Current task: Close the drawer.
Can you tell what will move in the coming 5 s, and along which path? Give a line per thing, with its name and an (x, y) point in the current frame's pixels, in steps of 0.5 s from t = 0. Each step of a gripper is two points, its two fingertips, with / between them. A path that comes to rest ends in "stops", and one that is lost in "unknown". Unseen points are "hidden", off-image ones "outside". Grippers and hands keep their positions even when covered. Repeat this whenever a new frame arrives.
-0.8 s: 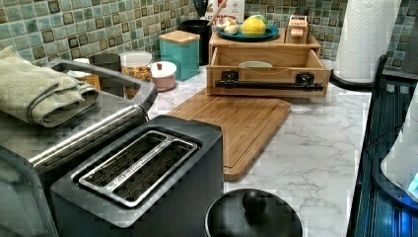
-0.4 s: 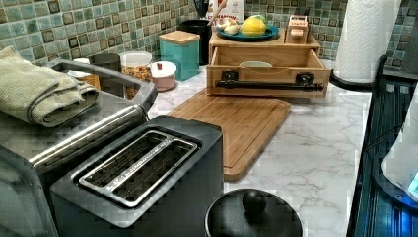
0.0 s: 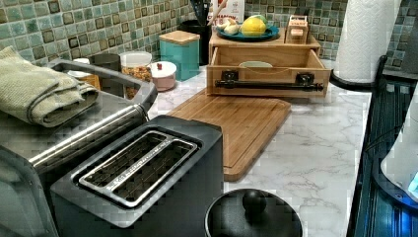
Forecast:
black robot gripper: (202, 26)/(204, 23) (213, 40)/(215, 38) (226, 58)/(228, 56) (235, 74)/(237, 71) (244, 88)/(246, 85) (254, 103)/(256, 100) (262, 114)/(264, 111) (269, 117)/(271, 113) (269, 110)/(271, 107) (270, 104)/(272, 101) (269, 96)/(271, 93)

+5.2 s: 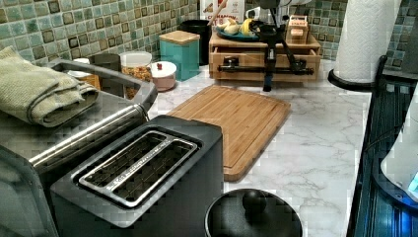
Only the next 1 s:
black robot gripper: (266, 92)/(268, 89) (260, 86)/(262, 83) (259, 81)/(260, 78)

